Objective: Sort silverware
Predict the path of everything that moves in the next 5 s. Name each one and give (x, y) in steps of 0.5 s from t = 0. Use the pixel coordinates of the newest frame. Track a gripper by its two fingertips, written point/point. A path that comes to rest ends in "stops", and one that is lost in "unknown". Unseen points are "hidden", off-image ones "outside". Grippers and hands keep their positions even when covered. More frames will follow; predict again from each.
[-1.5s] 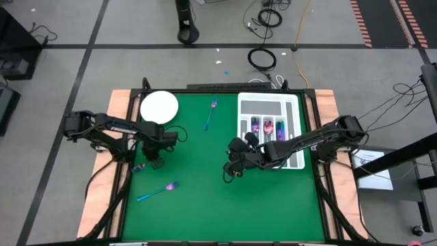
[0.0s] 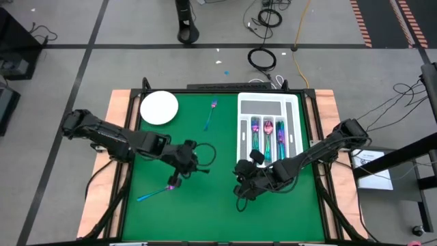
iridescent fork: (189, 168) (198, 168) (206, 169) (213, 168) (216, 162) (219, 159) (218, 160) (236, 151) (258, 140) (260, 134) (258, 133)
robot's left gripper: (196, 169)/(196, 169) (197, 175)/(197, 175) (208, 169)/(207, 169) (215, 167)/(214, 167) (216, 160)/(216, 161) (220, 157)/(220, 157) (220, 158)/(220, 158) (206, 159)/(204, 162) (187, 154)/(188, 160) (179, 150)/(179, 158) (173, 146)/(173, 154)
robot's right gripper: (233, 171)/(235, 168) (226, 170)/(229, 167) (223, 174)/(225, 172) (220, 167)/(222, 164) (217, 170)/(222, 164) (217, 168)/(222, 162) (221, 164)/(221, 164) (238, 153)/(238, 152) (258, 143)/(258, 143) (256, 135)/(256, 135) (254, 135)/(254, 135)

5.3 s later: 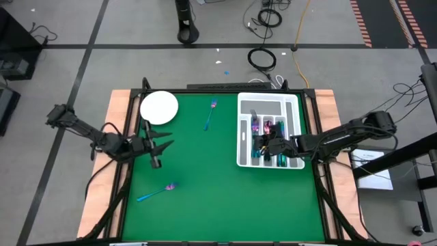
robot's right gripper: (253, 136)/(253, 136) (252, 138)/(252, 138) (255, 140)/(255, 140) (254, 141)/(256, 141) (253, 135)/(255, 135) (240, 124)/(242, 123) (221, 118)/(223, 118) (213, 112)/(215, 111) (207, 107)/(210, 106) (206, 115)/(209, 114) (205, 116)/(207, 115)

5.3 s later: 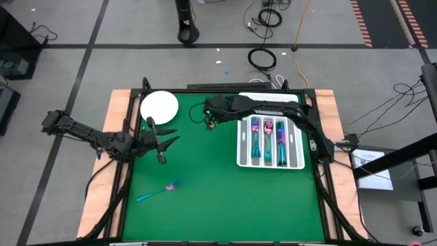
small iridescent fork: (210, 115) (210, 115) (210, 115) (210, 115) (209, 114) (208, 113) (209, 112) (220, 113) (221, 137) (211, 150) (208, 156)
robot's left gripper: (177, 131)/(179, 137) (186, 127)/(188, 132) (201, 122)/(204, 125) (207, 108)/(210, 111) (208, 110)/(212, 112) (207, 111)/(209, 113) (208, 113)/(208, 113) (223, 106)/(223, 106) (223, 138)/(223, 138) (211, 152)/(211, 152) (209, 157)/(209, 157)
robot's right gripper: (219, 115)/(221, 114) (237, 124)/(240, 122) (248, 144)/(251, 142) (247, 149)/(249, 147) (252, 150)/(254, 148) (253, 149)/(255, 147) (254, 151)/(257, 149) (255, 157)/(257, 155) (247, 161)/(249, 158) (235, 163)/(237, 160) (225, 159)/(227, 157)

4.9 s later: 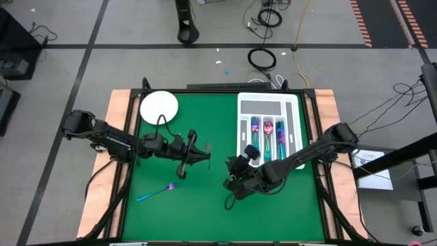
small iridescent fork: (209, 155) (206, 159) (205, 156) (206, 155) (207, 154) (219, 148) (246, 135) (256, 129) (255, 133) stops
robot's left gripper: (209, 157)/(209, 157) (206, 162)/(206, 162) (205, 156)/(205, 156) (207, 154)/(207, 154) (209, 154)/(209, 154) (210, 152)/(210, 156) (201, 144)/(203, 151) (191, 133)/(194, 140) (191, 133)/(194, 140) (185, 129)/(188, 136) (186, 131)/(188, 138)
robot's right gripper: (226, 160)/(228, 157) (221, 158)/(223, 155) (211, 169)/(215, 161) (208, 160)/(213, 152) (206, 156)/(211, 150) (209, 153)/(209, 153) (245, 139)/(245, 139) (254, 137)/(254, 137) (254, 141)/(254, 141) stops

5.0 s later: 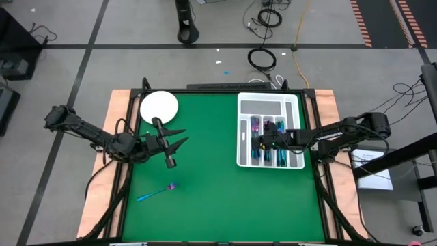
robot's left gripper: (186, 131)/(188, 138) (186, 131)/(188, 138) (186, 131)/(188, 138) (186, 133)/(189, 141) (190, 148)/(191, 156) (191, 163)/(189, 171) (189, 167)/(187, 174) (184, 177)/(183, 184) (178, 183)/(177, 189) (163, 188)/(163, 193) (162, 187)/(163, 193)
robot's right gripper: (252, 141)/(253, 141) (252, 140)/(254, 140) (254, 140)/(255, 140) (253, 132)/(255, 131) (244, 137)/(245, 136) (226, 159)/(227, 158) (215, 164)/(216, 162) (212, 166)/(213, 165) stops

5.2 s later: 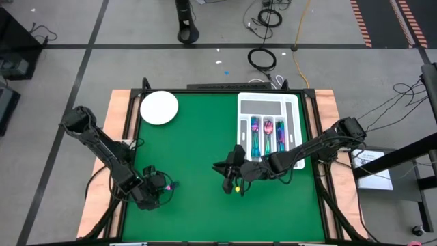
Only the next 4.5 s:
iridescent fork: (158, 191) (158, 191) (170, 192) (200, 178) (217, 154) (218, 146) stops
robot's left gripper: (162, 187)/(163, 193) (162, 188)/(163, 192) (173, 193)/(173, 193) (199, 178)/(199, 179) (216, 156)/(216, 157) (218, 147)/(218, 147) (217, 150)/(217, 150) (217, 146)/(217, 146) (220, 145)/(220, 145) (221, 147)/(221, 147)
robot's right gripper: (212, 167)/(213, 165) (212, 166)/(212, 164) (212, 168)/(213, 166) (223, 180)/(224, 177) (238, 172)/(239, 170) (237, 173)/(238, 171) (244, 170)/(245, 168) (237, 171)/(239, 170) (222, 167)/(223, 165) (220, 158)/(225, 151)

